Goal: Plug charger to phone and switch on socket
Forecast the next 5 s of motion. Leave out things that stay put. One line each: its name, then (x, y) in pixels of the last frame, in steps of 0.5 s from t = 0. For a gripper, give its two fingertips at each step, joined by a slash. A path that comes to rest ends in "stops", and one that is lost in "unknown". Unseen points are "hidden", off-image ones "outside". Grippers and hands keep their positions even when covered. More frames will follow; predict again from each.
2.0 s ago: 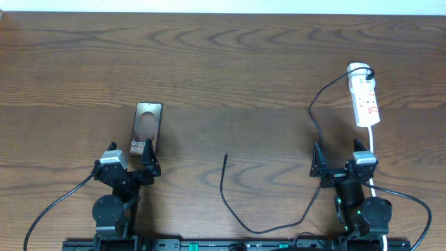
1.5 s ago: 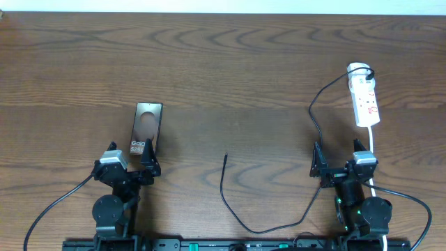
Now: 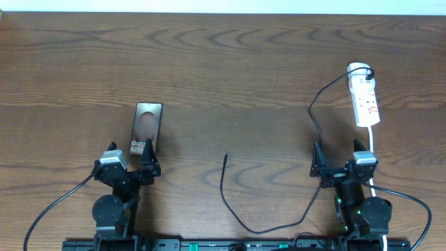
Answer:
robot's left gripper: (117, 145)/(149, 142) (117, 145)/(149, 142) (117, 145)/(149, 142) (117, 145)/(149, 142) (117, 145)/(149, 142) (117, 145)/(149, 142) (111, 132)/(146, 129) (111, 105)/(147, 102) (116, 108)/(150, 106) (119, 113)/(152, 110) (120, 114)/(151, 113)

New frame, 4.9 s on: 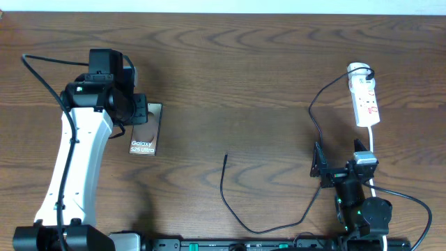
robot's left gripper: (129, 114)/(142, 113) (123, 122)/(158, 120) (128, 127)/(161, 127) (129, 125)/(161, 127) (129, 123)/(162, 125) (131, 126)/(163, 127) (132, 124)/(163, 125) (130, 124)/(162, 126) (131, 127)/(162, 129) stops

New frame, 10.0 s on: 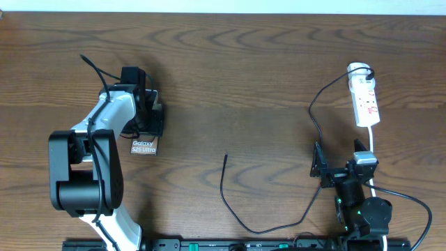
Galaxy S25 Ultra phone: (146, 128) (146, 128) (146, 128) (147, 128) (148, 126) (148, 125) (148, 125) (154, 123) (168, 118) (185, 107) (199, 95)
robot's left gripper: (137, 130)/(158, 132) (137, 130)/(158, 132) (137, 130)/(158, 132) (139, 128)/(160, 130) (139, 127)/(161, 129) (139, 127)/(161, 129) (139, 125)/(161, 127) (146, 125)/(167, 126) (159, 122)/(179, 121) (179, 113)/(194, 104) (194, 104)/(201, 85)

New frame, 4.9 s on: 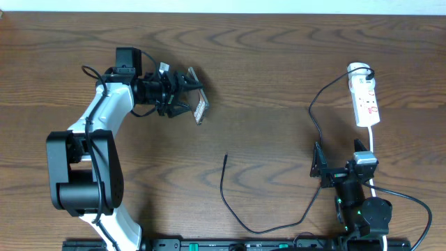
Galaxy S25 Ultra phone: (198, 96) (201, 93) (201, 90) (200, 89) (200, 89) (200, 89) (200, 89) (200, 89) (200, 89) (200, 89) (205, 88)
robot's left gripper: (192, 104)/(201, 86) (199, 101)/(204, 81) (199, 100)/(202, 78) (199, 99)/(202, 77) (199, 99)/(202, 77) (199, 99)/(202, 77) (200, 99)/(202, 77) (200, 99)/(202, 77) (200, 99)/(202, 76) (199, 99)/(202, 77) (206, 102)/(209, 79)
robot's right gripper: (316, 144)/(353, 141) (316, 144)/(353, 141) (316, 144)/(353, 141) (316, 144)/(353, 141) (316, 144)/(353, 141) (313, 145)/(349, 140) (309, 143)/(344, 136) (286, 132)/(313, 121) (273, 121)/(283, 120) (254, 128)/(267, 127) (243, 119)/(260, 116)

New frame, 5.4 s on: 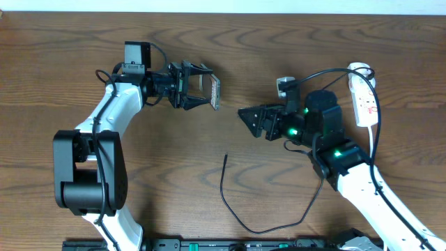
Galaxy S25 Ultra phone: (210, 86) (214, 87) (218, 87) (219, 89) (224, 92) (228, 95) (231, 97) (233, 98) stops
robot's left gripper: (209, 97)/(212, 73) (215, 99)/(218, 76) (216, 100)/(221, 77) (221, 102)/(227, 80) (223, 104)/(229, 81) (229, 106)/(235, 84) (231, 106)/(238, 84) stops
robot's right gripper: (239, 112)/(258, 108) (225, 108)/(242, 107) (219, 104)/(238, 101) (220, 103)/(240, 101) (224, 101)/(244, 99) (227, 99)/(247, 98) (230, 99)/(247, 97) (230, 100)/(244, 99) (232, 100)/(242, 99) (234, 100)/(241, 99) (236, 99)/(240, 99)

